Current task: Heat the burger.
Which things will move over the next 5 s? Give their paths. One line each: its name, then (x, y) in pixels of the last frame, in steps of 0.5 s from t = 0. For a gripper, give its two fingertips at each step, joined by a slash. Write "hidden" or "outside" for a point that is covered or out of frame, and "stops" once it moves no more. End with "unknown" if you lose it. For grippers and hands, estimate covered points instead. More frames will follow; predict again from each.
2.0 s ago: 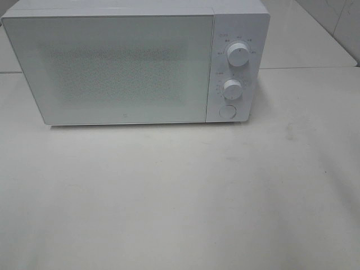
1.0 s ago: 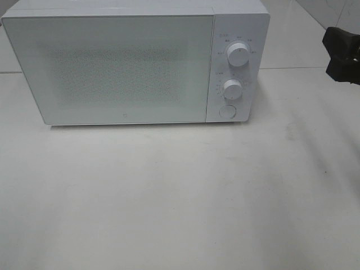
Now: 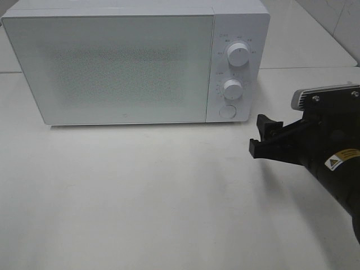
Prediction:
black robot gripper: (259, 118)/(263, 116) (233, 121)/(236, 120) (233, 117)/(236, 117) (249, 113)/(251, 116) (251, 115)/(252, 118) (246, 119)/(247, 122) (237, 121)/(237, 124) (231, 117)/(231, 120) (225, 114)/(226, 117) (226, 110)/(226, 113) (226, 110)/(227, 113)

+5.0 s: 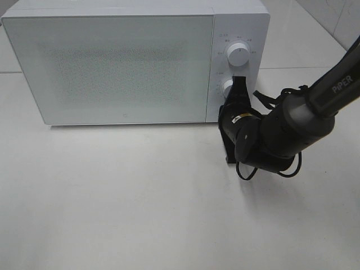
white microwave door: (114, 70) (114, 70) (111, 80) (86, 106) (73, 119) stops
black robot gripper: (226, 110)/(227, 113) (226, 110)/(226, 113) (225, 109)/(226, 111) (225, 109)/(226, 111) (225, 108)/(226, 111) (224, 108)/(225, 111) (223, 123)/(225, 124) (224, 146)/(226, 145) (229, 173)/(232, 170) (250, 195)/(253, 191) (258, 170)/(257, 161)

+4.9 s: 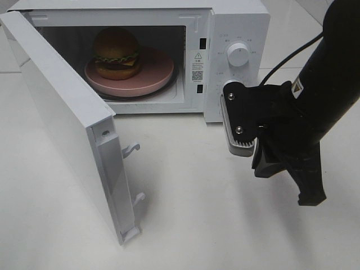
pink plate: (129, 71) (129, 71) (129, 71) (129, 71) (129, 71) (129, 71) (129, 71) (129, 71) (130, 71) (134, 70) (137, 74)
burger: (116, 54) (116, 54) (116, 54) (116, 54) (116, 54) (116, 54) (116, 54) (116, 54) (117, 54) (123, 52) (130, 54)
black robot gripper: (256, 174)/(254, 167) (262, 153)/(268, 138) (233, 138)/(240, 123) (197, 124)/(204, 112) (175, 114)/(179, 100) (157, 109)/(161, 91) (146, 104)/(150, 84) (142, 99)/(147, 80) (146, 93)/(149, 80) (150, 90)/(152, 85) (155, 94)/(156, 88)

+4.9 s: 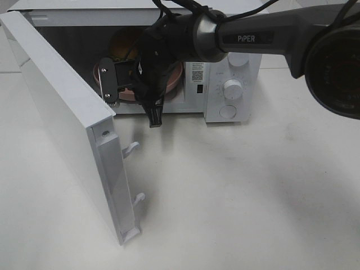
pink plate: (138, 73) (136, 77) (135, 80) (135, 83) (141, 89) (159, 102) (180, 109) (206, 123) (242, 138) (281, 151) (323, 124)
burger: (131, 53) (127, 56) (124, 60) (121, 63) (124, 70) (142, 80) (164, 83) (186, 94) (219, 104) (255, 114) (308, 85)
black robot gripper: (155, 93)/(156, 87) (157, 97)/(158, 91) (158, 101)/(160, 95) (160, 103)/(161, 98) (167, 112)/(168, 106) (185, 129)/(185, 124) (206, 142)/(205, 136) (238, 166)/(235, 159) (277, 188)/(272, 179) (316, 208)/(310, 196) (343, 177)/(339, 166)

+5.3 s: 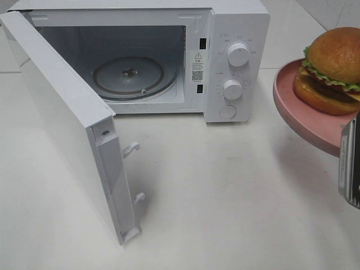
pink plate: (352, 110) (358, 132) (359, 152) (359, 171) (359, 183) stops
black robot gripper: (359, 161)/(359, 151) (359, 175)/(359, 166) (358, 182)/(358, 174) (351, 190)/(353, 183) (343, 197)/(347, 191) (332, 198)/(344, 191) (316, 197)/(344, 187) (326, 217)/(357, 206) outside outside outside

